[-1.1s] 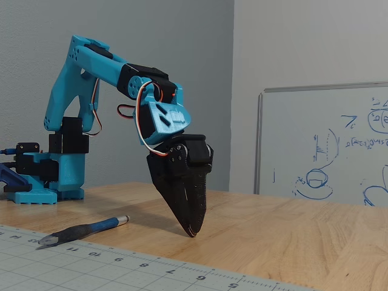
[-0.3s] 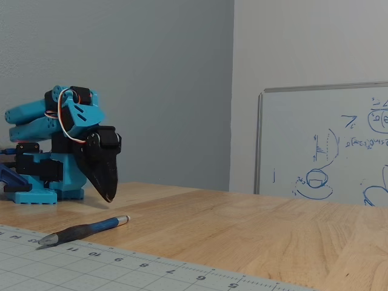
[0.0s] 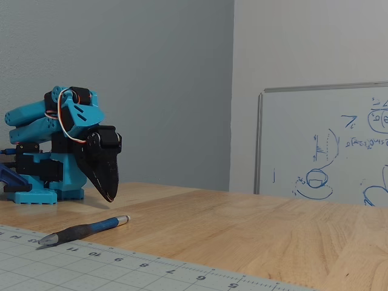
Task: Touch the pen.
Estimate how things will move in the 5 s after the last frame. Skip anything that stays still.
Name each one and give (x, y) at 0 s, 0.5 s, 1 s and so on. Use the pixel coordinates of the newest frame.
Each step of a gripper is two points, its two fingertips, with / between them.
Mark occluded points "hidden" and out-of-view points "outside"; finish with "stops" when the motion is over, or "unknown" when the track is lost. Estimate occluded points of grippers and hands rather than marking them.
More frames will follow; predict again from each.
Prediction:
gripper: (113, 201)/(113, 201) (116, 198)/(116, 198) (114, 183)/(114, 183) (116, 159)/(116, 159) (105, 180)/(105, 180) (105, 209)/(105, 209) (101, 219)/(101, 219) (93, 223)/(93, 223) (92, 227)/(92, 227) (97, 218)/(97, 218) (99, 226)/(99, 226)

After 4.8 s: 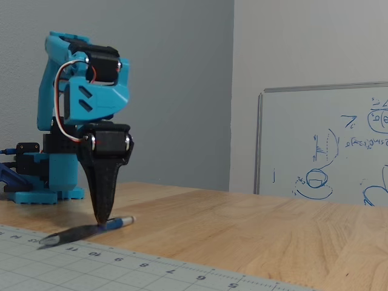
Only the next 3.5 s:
gripper: (100, 224)/(100, 224) (99, 226)/(99, 226) (101, 213)/(102, 213) (93, 213)/(93, 213) (89, 219)/(89, 220) (89, 223)/(89, 223) stops

